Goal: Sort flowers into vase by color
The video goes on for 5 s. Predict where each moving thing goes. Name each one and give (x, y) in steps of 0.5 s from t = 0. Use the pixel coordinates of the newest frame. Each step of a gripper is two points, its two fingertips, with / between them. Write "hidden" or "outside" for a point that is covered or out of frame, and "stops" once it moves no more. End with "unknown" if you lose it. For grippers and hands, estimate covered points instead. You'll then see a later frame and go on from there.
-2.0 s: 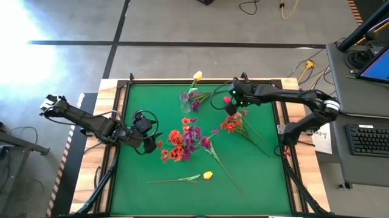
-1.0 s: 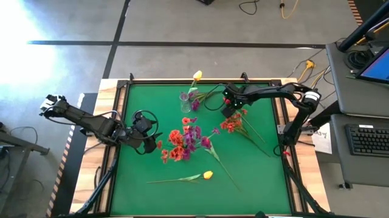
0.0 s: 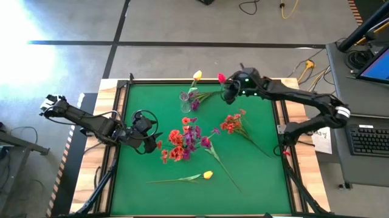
red tulip: (227, 90) (220, 79) (219, 72) (213, 73) (205, 73) (199, 74) (198, 76) (196, 78) (194, 82) (193, 87) (193, 89)
robot's right gripper: (224, 87)/(224, 87) (218, 77)/(218, 77) (217, 71)/(217, 71) (217, 70)/(217, 70) (208, 67)/(208, 67) (202, 69)/(202, 69) (200, 70)/(200, 70) (197, 72)/(197, 72) (195, 76)/(196, 73) (193, 85)/(194, 76) (198, 86)/(202, 74)

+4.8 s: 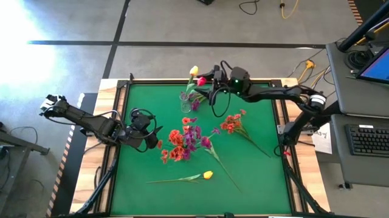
orange flower bunch: (240, 130) (240, 130) (240, 130) (240, 130) (240, 130) (240, 130) (240, 130) (240, 130) (239, 130) (231, 121) (231, 126)
robot's left gripper: (156, 117)/(162, 126) (156, 117)/(163, 126) (160, 127)/(164, 136) (156, 141)/(159, 151) (153, 155)/(155, 165) (150, 161)/(151, 172) (149, 163)/(149, 174) (149, 162)/(150, 173) (149, 161)/(150, 172) (151, 159)/(152, 170) (151, 157)/(153, 168)
robot's right gripper: (195, 88)/(197, 77) (204, 85)/(208, 74) (219, 94)/(223, 85) (230, 119)/(234, 112) (240, 139)/(246, 131) (244, 141)/(253, 133) (241, 139)/(249, 130) (240, 139)/(246, 133) (242, 135)/(242, 135) (232, 127)/(232, 127) (233, 118)/(233, 118)

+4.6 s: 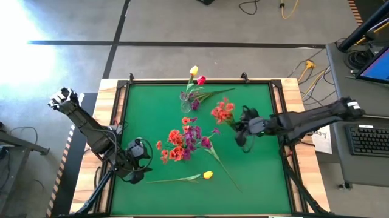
orange flower bunch: (229, 119) (232, 128) (234, 136) (234, 145) (227, 156) (218, 161) (210, 157) (206, 150) (202, 150) (197, 151) (194, 150)
robot's right gripper: (231, 125)/(231, 125) (233, 120)/(234, 119) (232, 137)/(232, 136) (224, 152)/(224, 151) (219, 159)/(219, 159) (208, 165)/(208, 164) (201, 155)/(201, 155) (197, 149)/(197, 149) (194, 150)/(194, 149) (191, 150)/(191, 150) (189, 149)/(189, 149)

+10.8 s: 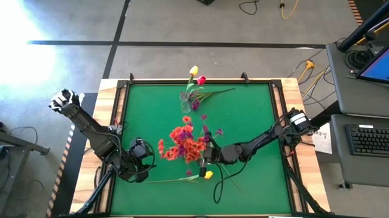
robot's left gripper: (153, 155)/(156, 166) (153, 155)/(156, 166) (153, 155)/(156, 166) (153, 155)/(156, 166) (153, 155)/(156, 166) (153, 155)/(156, 165) (153, 154)/(156, 165) (153, 154)/(156, 165) (153, 155)/(156, 165) (158, 160)/(160, 171) (170, 174)/(171, 186)
robot's right gripper: (185, 155)/(186, 147) (185, 157)/(187, 147) (187, 156)/(189, 146) (189, 154)/(191, 144) (193, 154)/(194, 144) (199, 156)/(201, 142) (209, 159)/(209, 146) (222, 142)/(224, 131) (227, 129)/(230, 119) (228, 126)/(232, 116) (228, 126)/(232, 116)

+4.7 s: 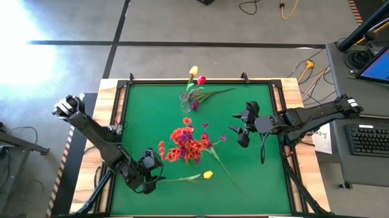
yellow tulip: (186, 179) (186, 179) (186, 179) (186, 179) (185, 180) (184, 184) (172, 183) (164, 141) (160, 91) (167, 73) (175, 61)
robot's left gripper: (164, 167)/(165, 178) (173, 177)/(174, 189) (179, 178)/(180, 187) (182, 177)/(182, 182) (181, 180)/(181, 180) (178, 185)/(178, 185) (164, 184)/(164, 184) (153, 143)/(153, 143) (153, 93)/(153, 93) (150, 75)/(150, 75) (170, 67)/(170, 67)
robot's right gripper: (228, 126)/(232, 116) (228, 126)/(232, 117) (228, 127)/(232, 117) (228, 127)/(232, 118) (228, 128)/(232, 118) (229, 128)/(232, 119) (228, 128)/(232, 119) (228, 128)/(231, 119) (227, 127)/(230, 117) (224, 121)/(228, 111) (223, 114)/(228, 104)

